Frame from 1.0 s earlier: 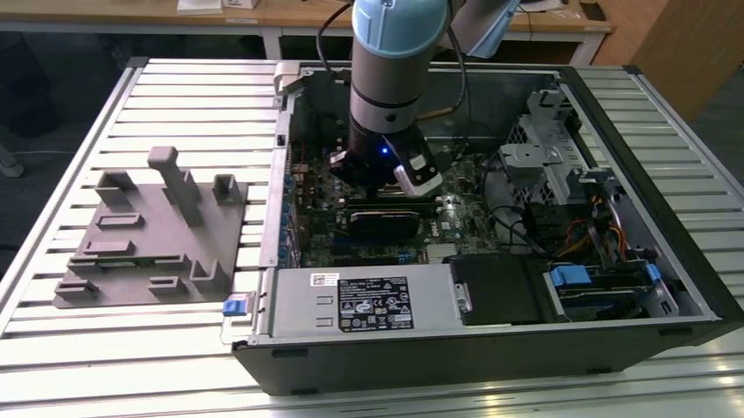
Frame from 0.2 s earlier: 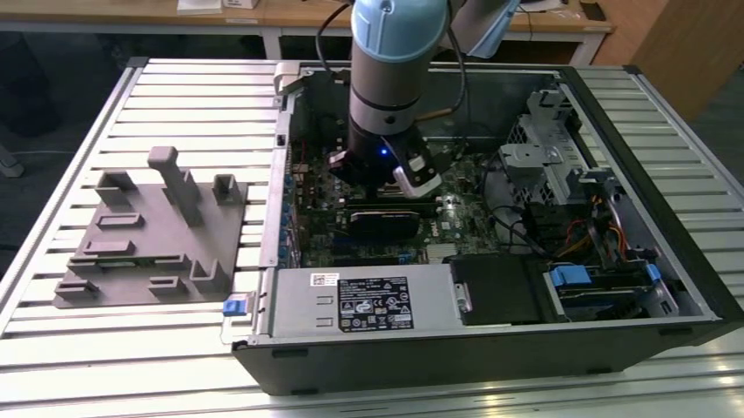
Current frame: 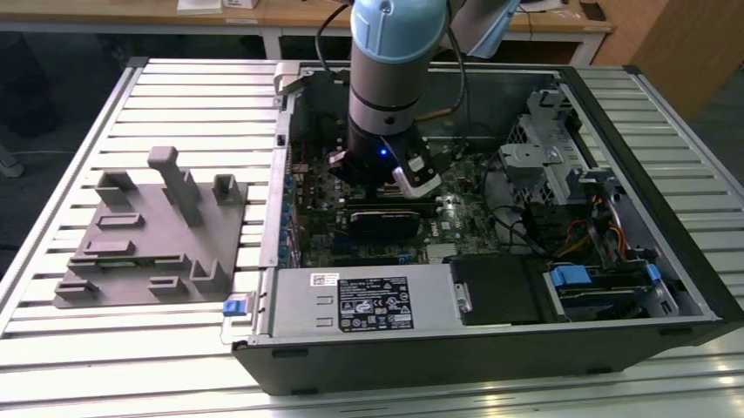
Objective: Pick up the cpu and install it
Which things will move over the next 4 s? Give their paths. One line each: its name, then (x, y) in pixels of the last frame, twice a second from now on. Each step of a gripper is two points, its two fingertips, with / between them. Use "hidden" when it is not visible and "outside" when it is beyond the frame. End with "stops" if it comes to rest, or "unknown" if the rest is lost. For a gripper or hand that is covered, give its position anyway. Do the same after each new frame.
gripper: (370, 195)/(370, 195) (369, 195)/(369, 195) (369, 194)/(369, 194) (368, 193)/(368, 193) (367, 192)/(367, 192) (367, 191)/(367, 191) (367, 186)/(367, 186) (367, 182)/(367, 182) (367, 177)/(367, 177)

